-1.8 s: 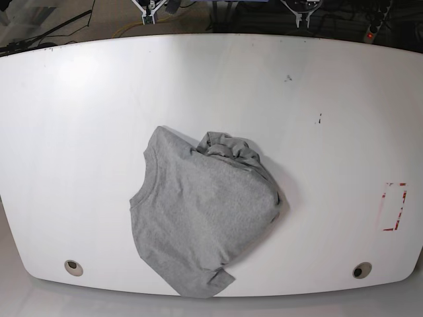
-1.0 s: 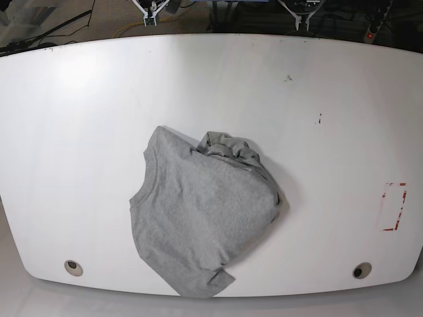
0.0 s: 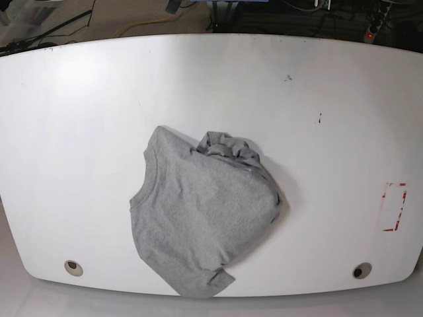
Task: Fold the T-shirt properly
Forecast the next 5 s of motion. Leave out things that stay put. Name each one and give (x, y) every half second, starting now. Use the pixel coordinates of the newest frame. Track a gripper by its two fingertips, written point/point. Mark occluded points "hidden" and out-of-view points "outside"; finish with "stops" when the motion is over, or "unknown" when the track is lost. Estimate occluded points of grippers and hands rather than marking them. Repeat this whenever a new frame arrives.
robot's left gripper: outside (341, 3)/outside (366, 20)/(339, 18) (371, 57)/(338, 57) (373, 90)/(336, 89) (367, 95)/(330, 90) (372, 93)/(335, 89) (372, 93)/(335, 89) (349, 106)/(312, 100) (305, 138)/(269, 127) (269, 133)/(237, 117)
robot's right gripper: outside outside (147, 8)/(136, 10) (154, 54)/(142, 56) (165, 94)/(147, 97) (145, 150)/(127, 145) (157, 150)/(144, 141) (167, 161)/(155, 152) (152, 162)/(151, 162) (140, 182)/(139, 182) (119, 207)/(117, 208)

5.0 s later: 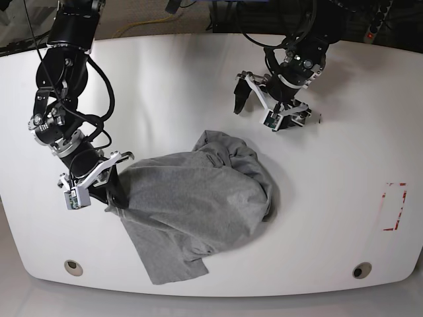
grey T-shirt: (194, 205) (191, 204) (188, 206) (183, 203) (183, 213) (183, 219) (183, 217) (181, 215) (181, 218) (187, 231) (208, 247)
robot's left gripper: (269, 133)/(237, 117) (242, 149)/(210, 137) (225, 150)/(218, 147) (272, 160)/(270, 159) (334, 189)/(331, 189) (337, 206)/(334, 205) (299, 177)/(271, 165) (294, 169)/(268, 159) (275, 168)/(272, 167) (303, 191)/(302, 191) (361, 248)/(359, 248)
robot's right gripper: (119, 207)/(117, 208) (115, 208)/(114, 209) (111, 206)/(110, 207) (94, 230)/(93, 230) (91, 271)/(90, 271) (89, 295)/(88, 295) (93, 283)/(92, 283) (95, 274)/(94, 274) (95, 271)/(94, 271) (92, 272)/(91, 272) outside

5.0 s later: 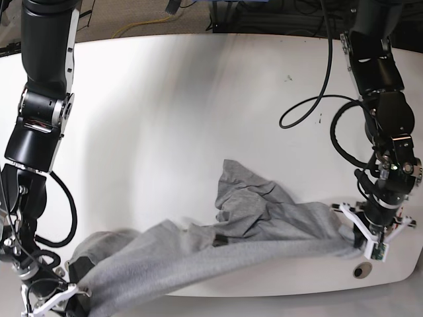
grey T-shirt: (208, 247) (274, 254) (215, 220) (218, 195) (221, 170) (221, 160) (221, 157) stops
robot's left gripper: (361, 248)/(359, 248) (409, 288)/(407, 288) (377, 228)/(375, 228) (346, 154)/(345, 154) (346, 111)/(345, 111) (358, 111)/(357, 111) (359, 112)/(357, 111) (361, 107)/(360, 106) (367, 104)/(358, 97) (399, 105)/(379, 94) (397, 95)/(376, 89)
robot's right gripper: outside outside (84, 275)/(83, 275) (97, 194)/(96, 194) (103, 144)/(101, 145) (106, 111)/(105, 111) (106, 110)/(105, 109) (111, 110)/(110, 110) (111, 109)/(110, 109) (116, 108)/(115, 108) (117, 109)/(116, 109)

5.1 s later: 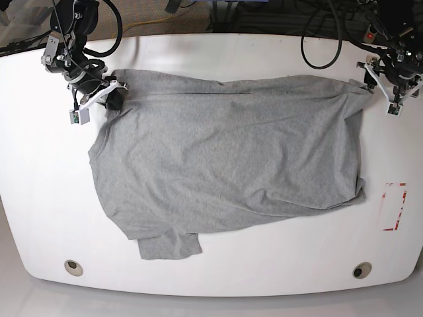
grey T-shirt: (223, 156) (223, 156) (223, 156) (228, 156) (239, 157) (242, 151) (243, 151) (243, 151) (243, 151) (242, 151) (239, 153)
robot's left gripper: (393, 96)/(372, 90) (375, 90)/(355, 85) (369, 96)/(350, 89) (369, 97)/(369, 96) (420, 133)/(410, 125) outside/(404, 103) outside/(414, 90) (420, 82)/(401, 89) (410, 98)/(391, 104) (390, 109)/(387, 110) (394, 113)/(393, 113)

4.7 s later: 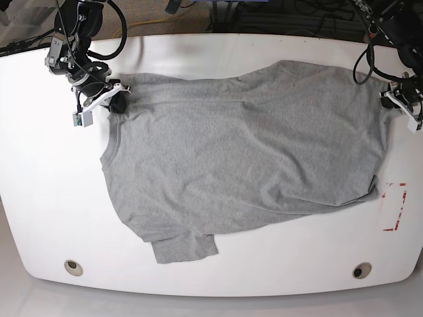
grey T-shirt: (242, 151) (237, 155) (236, 170) (256, 224) (268, 271) (248, 272) (224, 217) (236, 188) (247, 158) (253, 143) (250, 152)
robot's left gripper: (388, 110)/(387, 110) (397, 112)/(396, 112) (361, 178)/(360, 178) (391, 266)/(390, 266) outside outside (417, 246)/(416, 246) (404, 146)/(403, 146) (402, 78)/(401, 77) (409, 99)/(408, 99) (403, 131)/(402, 131)
robot's right gripper: (120, 113)/(119, 112) (120, 106)/(119, 106) (105, 152)/(104, 152) (91, 238)/(90, 238) outside outside (74, 229)/(73, 229) (98, 152)/(97, 152) (110, 105)/(109, 105) (109, 115)/(108, 115) (111, 134)/(110, 134)

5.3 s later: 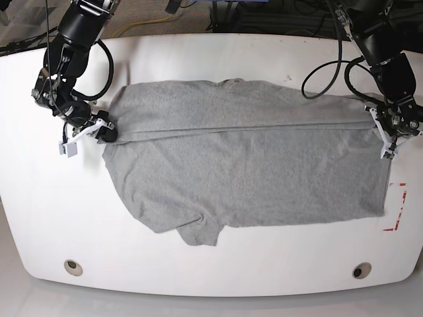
grey T-shirt: (249, 156) (243, 158) (243, 158) (243, 157) (243, 155) (241, 144) (246, 132) stops
robot's left gripper: (392, 131)/(384, 128) (406, 147)/(382, 138) (404, 139)/(381, 129) (394, 134)/(391, 133) (401, 131)/(401, 131) (406, 116)/(406, 116) (409, 83)/(409, 83) (410, 95)/(409, 95) (420, 85)/(394, 79) (418, 73)/(397, 70) (401, 67)/(381, 63)
robot's right gripper: (110, 142)/(104, 139) (105, 116)/(89, 108) (128, 106)/(113, 98) (134, 103)/(133, 102) (126, 93)/(124, 93) (120, 76)/(119, 76) (119, 61)/(118, 60) (116, 81)/(115, 81) (124, 79)/(123, 79) (129, 78)/(128, 78) (129, 76)/(128, 76)

